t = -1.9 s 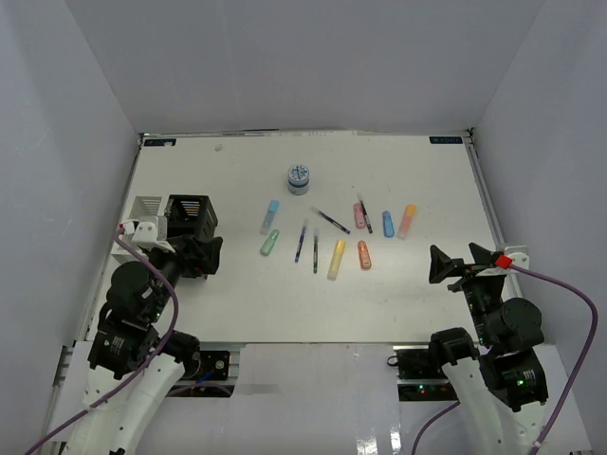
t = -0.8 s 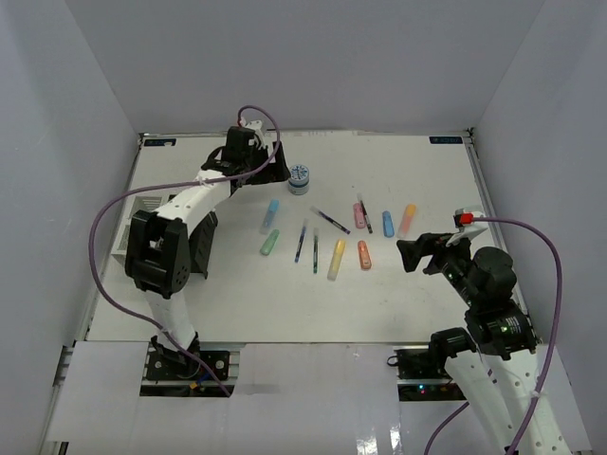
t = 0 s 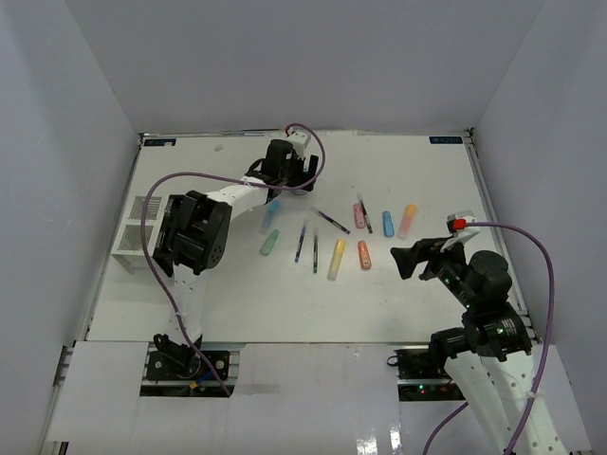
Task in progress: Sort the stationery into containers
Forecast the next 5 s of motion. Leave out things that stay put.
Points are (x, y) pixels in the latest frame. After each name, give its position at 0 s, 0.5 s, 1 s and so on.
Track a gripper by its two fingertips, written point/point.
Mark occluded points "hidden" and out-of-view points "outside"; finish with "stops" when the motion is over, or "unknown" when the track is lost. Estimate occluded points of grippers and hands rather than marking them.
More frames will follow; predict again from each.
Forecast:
robot's left gripper: (290, 171)/(313, 179) (288, 170)/(310, 177) (287, 171)/(306, 176) (193, 151)/(218, 146) (139, 209)/(160, 197) (127, 205)/(147, 191) (127, 201)/(148, 188) (130, 204)/(150, 191) (132, 207)/(155, 191) (135, 205)/(161, 187) (193, 191)/(220, 181)
robot's right gripper: (392, 248)/(420, 239) (389, 250)/(417, 242) (389, 251)/(417, 242) (390, 253)/(417, 242) (386, 258)/(413, 244) (384, 260)/(411, 247) (385, 261)/(411, 247) (385, 261)/(411, 247) (385, 261)/(411, 247) (388, 257)/(415, 246) (385, 251)/(416, 247)

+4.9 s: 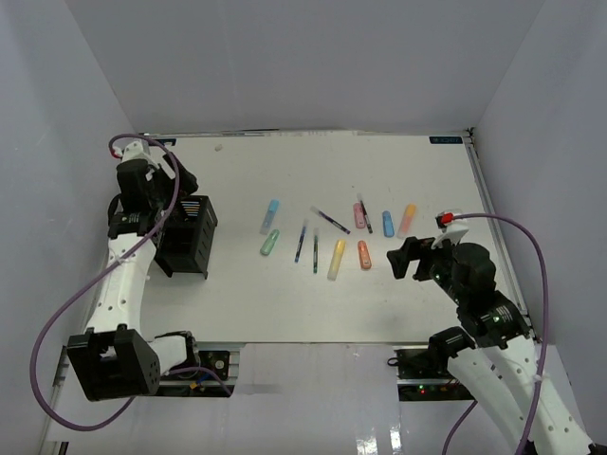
black pen: (365, 213) (365, 213) hidden hidden hidden (369, 212) (361, 194) (326, 203) (306, 219) (305, 220) (277, 215)
robot's left gripper: (168, 191)/(194, 177) (227, 220)/(253, 216) (225, 226)/(250, 223) (224, 226)/(250, 223) (224, 226)/(250, 223) (224, 226)/(250, 223) (233, 222)/(257, 217) (271, 199)/(293, 194) (293, 204)/(311, 200) (299, 199)/(302, 199) (271, 193)/(274, 192)
robot's right gripper: (388, 252)/(418, 248) (374, 244)/(395, 241) (365, 231)/(378, 226) (366, 236)/(378, 231) (368, 228)/(378, 224) (371, 223)/(373, 222) (376, 210)/(377, 210) (328, 227)/(329, 226) (311, 231)/(312, 230) (308, 233)/(311, 230) (306, 248)/(329, 228)

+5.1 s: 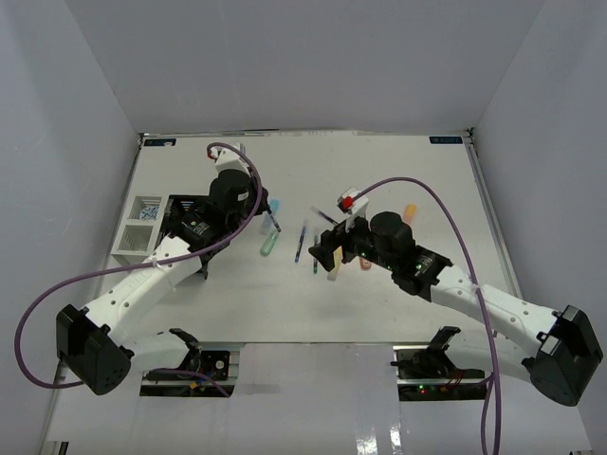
black pen: (271, 214) hidden hidden hidden hidden hidden hidden hidden hidden (180, 209) (180, 209)
purple pen: (331, 220) (331, 220) (331, 220) (331, 220) (331, 220) (331, 220) (331, 220) (331, 219) (334, 213) (323, 213) (312, 220)
robot's left gripper: (261, 191)/(264, 190) (171, 164)/(174, 163) (167, 178)/(170, 177) (169, 192)/(184, 185) (176, 188)/(205, 177) (217, 209)/(243, 205) (219, 208)/(245, 204) (219, 209)/(245, 205) (220, 208)/(246, 204) (244, 212)/(266, 206) (286, 208)/(307, 202)
robot's right gripper: (309, 248)/(332, 228) (329, 253)/(354, 235) (339, 256)/(365, 240) (337, 263)/(363, 245) (338, 243)/(361, 227) (333, 223)/(351, 209) (337, 230)/(348, 221) (335, 229)/(344, 222) (339, 224)/(340, 223) (332, 216)/(333, 216) (316, 224)/(317, 223)

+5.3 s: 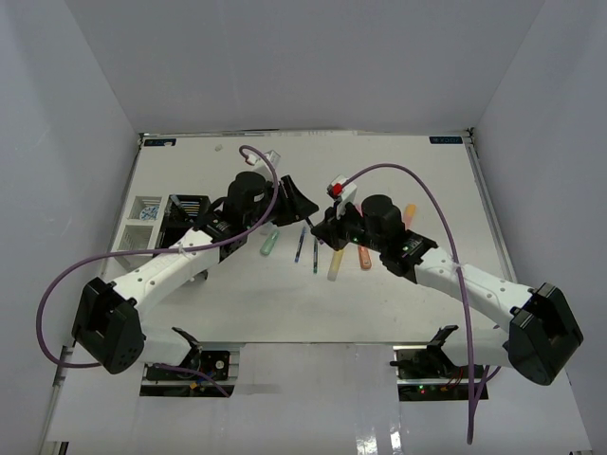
purple pen: (311, 225) (306, 223) hidden hidden hidden hidden hidden hidden hidden hidden (185, 209)
green pen: (316, 251) (316, 251) (316, 251) (316, 251) (316, 251) (316, 251) (316, 251) (316, 251) (319, 250) (321, 247) (310, 236)
robot's left gripper: (307, 209)/(317, 206) (309, 206)/(311, 205) (248, 175)/(251, 174) (168, 167)/(171, 165) (172, 186)/(178, 183) (165, 188)/(193, 176) (196, 190)/(225, 184) (200, 191)/(229, 185) (202, 192)/(231, 186) (231, 199)/(254, 193) (283, 215)/(303, 210)
robot's right gripper: (312, 229)/(313, 228) (303, 233)/(316, 221) (310, 241)/(332, 224) (314, 249)/(336, 233) (315, 257)/(336, 241) (314, 261)/(336, 248) (304, 253)/(332, 245) (309, 258)/(329, 253) (320, 254)/(324, 253) (324, 251)/(325, 251) (312, 243)/(313, 242)

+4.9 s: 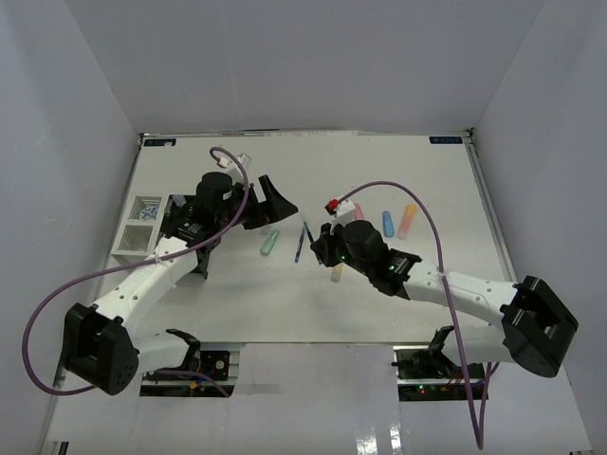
green pen: (310, 235) (311, 240) (312, 236) (273, 208) hidden hidden hidden (190, 207) stops
robot's left gripper: (275, 215)/(296, 209) (307, 222)/(316, 221) (309, 220)/(311, 220) (266, 187)/(268, 187) (181, 171)/(183, 170) (178, 191)/(185, 188) (184, 184)/(211, 175) (275, 197)/(301, 197) (295, 228)/(313, 229) (298, 232)/(313, 233) (304, 233)/(305, 233)
robot's right gripper: (313, 244)/(314, 243) (310, 242)/(311, 241) (307, 243)/(317, 237) (321, 244)/(348, 229) (353, 253)/(382, 240) (357, 258)/(386, 245) (358, 257)/(387, 245) (360, 257)/(389, 246) stops

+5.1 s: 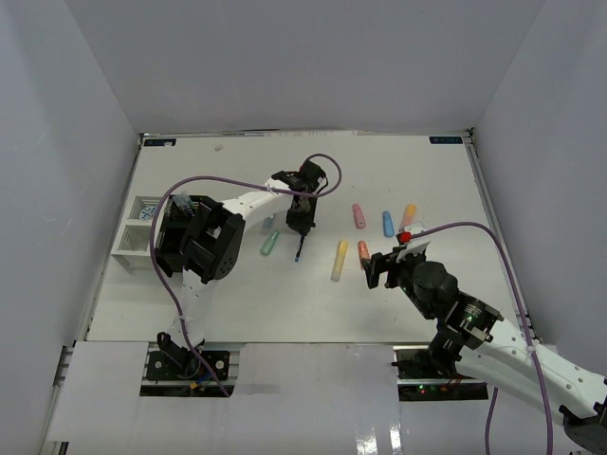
blue pen: (301, 241) (240, 204) hidden hidden hidden (179, 212) hidden hidden hidden hidden (179, 212)
yellow highlighter: (340, 260) (340, 260) (340, 260) (340, 260) (340, 260) (340, 260) (340, 260) hidden hidden hidden (322, 250)
robot's left gripper: (304, 233)/(305, 233) (264, 183)/(265, 183) (165, 173)/(166, 172) (162, 187)/(163, 187) (163, 195)/(173, 187) (166, 188)/(193, 173) (207, 214)/(232, 208) (210, 215)/(235, 210) (221, 219)/(243, 213) (269, 230)/(290, 226) (302, 233)/(325, 232)
robot's right gripper: (362, 259)/(392, 248) (363, 258)/(393, 248) (363, 258)/(393, 247) (363, 259)/(392, 248) (363, 259)/(392, 248) (360, 262)/(390, 252) (339, 265)/(369, 258) (328, 267)/(358, 264) (337, 262)/(342, 262) (331, 269)/(338, 266) (319, 258)/(324, 254)

